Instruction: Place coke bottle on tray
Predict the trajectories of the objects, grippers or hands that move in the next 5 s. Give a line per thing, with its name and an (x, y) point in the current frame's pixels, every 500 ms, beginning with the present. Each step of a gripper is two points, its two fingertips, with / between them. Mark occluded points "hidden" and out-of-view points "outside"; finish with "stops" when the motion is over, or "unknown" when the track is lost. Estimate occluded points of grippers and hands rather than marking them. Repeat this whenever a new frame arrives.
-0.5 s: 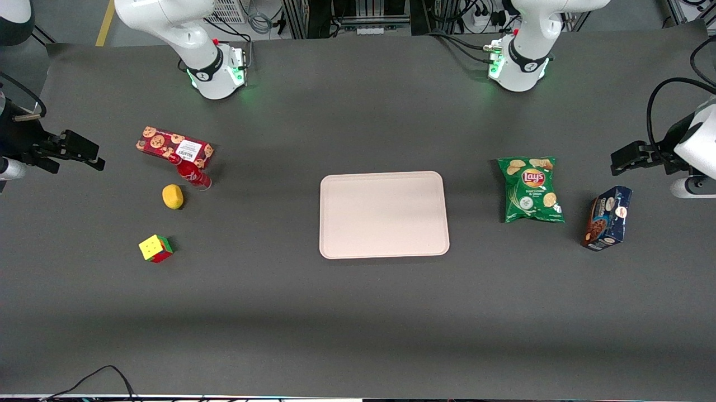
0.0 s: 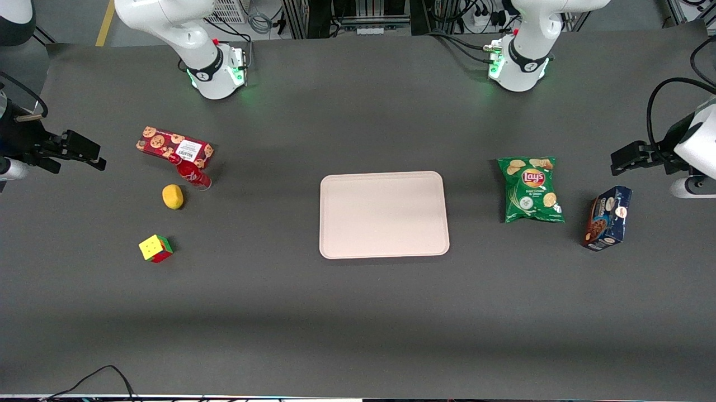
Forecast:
red coke bottle: (191, 173) (191, 173) (191, 173) (191, 173) (191, 173) (191, 173) (191, 173) (185, 173) (178, 174) (164, 170) (160, 165)
gripper: (62, 170)/(104, 167) (87, 171)/(125, 167) (134, 163)/(166, 159) (151, 162)/(182, 158) (157, 163)/(187, 158) (159, 162)/(189, 158) (162, 163)/(190, 159) (173, 163)/(183, 162) (168, 164)/(179, 163) (142, 157)/(154, 155) (128, 145)/(143, 142)

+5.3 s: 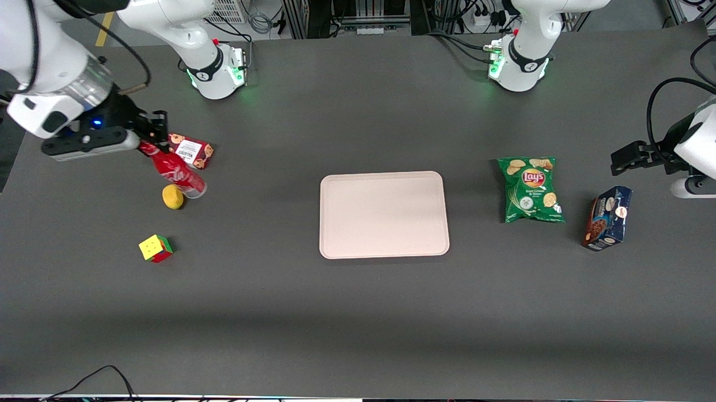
red coke bottle: (176, 171) (245, 183) (304, 198) (337, 212) (346, 218) stops
gripper: (151, 153)/(166, 150) (229, 171)/(243, 170) (297, 178)/(311, 178) (328, 200)/(340, 201) (341, 208)/(353, 208) (337, 206)/(349, 206) (334, 206)/(346, 206) (323, 205)/(356, 207) (264, 211)/(302, 214) (164, 193)/(205, 193) (98, 168)/(137, 166)

